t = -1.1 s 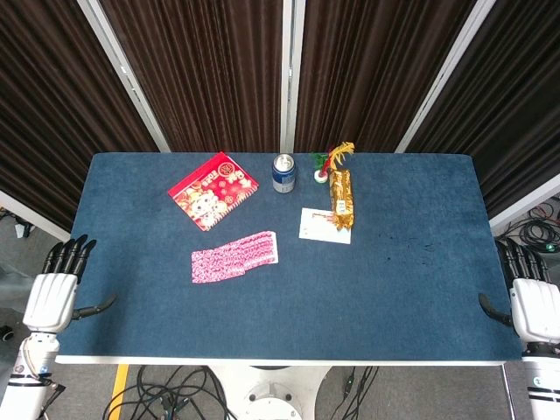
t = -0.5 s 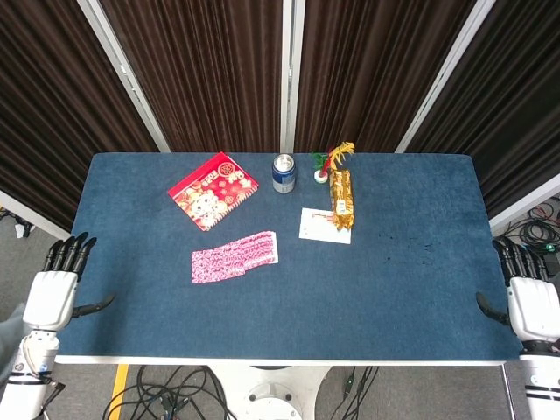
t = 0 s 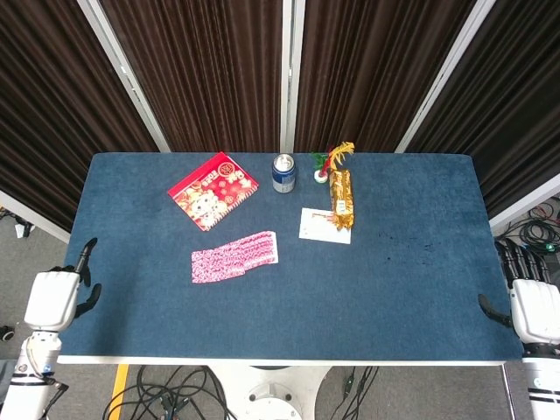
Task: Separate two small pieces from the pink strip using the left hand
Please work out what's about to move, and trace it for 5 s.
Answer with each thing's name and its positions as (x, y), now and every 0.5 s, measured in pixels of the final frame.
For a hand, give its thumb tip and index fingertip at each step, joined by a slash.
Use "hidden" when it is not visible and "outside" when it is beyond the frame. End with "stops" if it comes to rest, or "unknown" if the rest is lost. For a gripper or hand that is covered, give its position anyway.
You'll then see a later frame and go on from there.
small pink patterned card: (203, 267) (203, 267) (203, 267) (203, 267) (201, 267) (188, 261) (167, 249) (157, 243) stops
left robot hand: (100, 283)/(95, 238) (120, 297)/(131, 259) (161, 300)/(178, 269) (181, 289)/(199, 262) (187, 284)/(206, 259) (176, 279)/(192, 255) (157, 266)/(170, 243) (164, 269)/(177, 246) (188, 283)/(204, 261) (185, 286)/(202, 262) (177, 290)/(193, 266)

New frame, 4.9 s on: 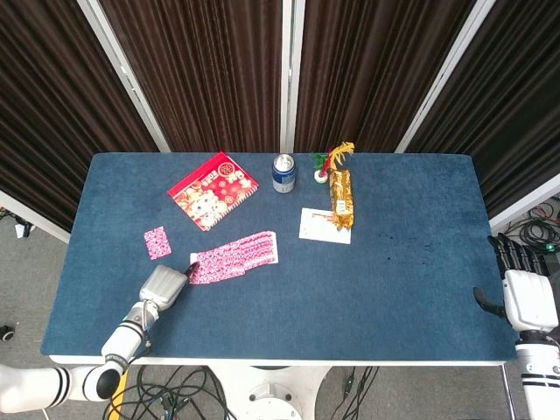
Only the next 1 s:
small pink patterned card: (200, 269) (181, 277) (169, 284)
left robot hand: (181, 289)/(198, 263) (161, 297)/(176, 275) (146, 305)/(161, 280)
right robot hand: (474, 287)/(489, 236) (472, 288)/(485, 237) (466, 289)/(478, 238)

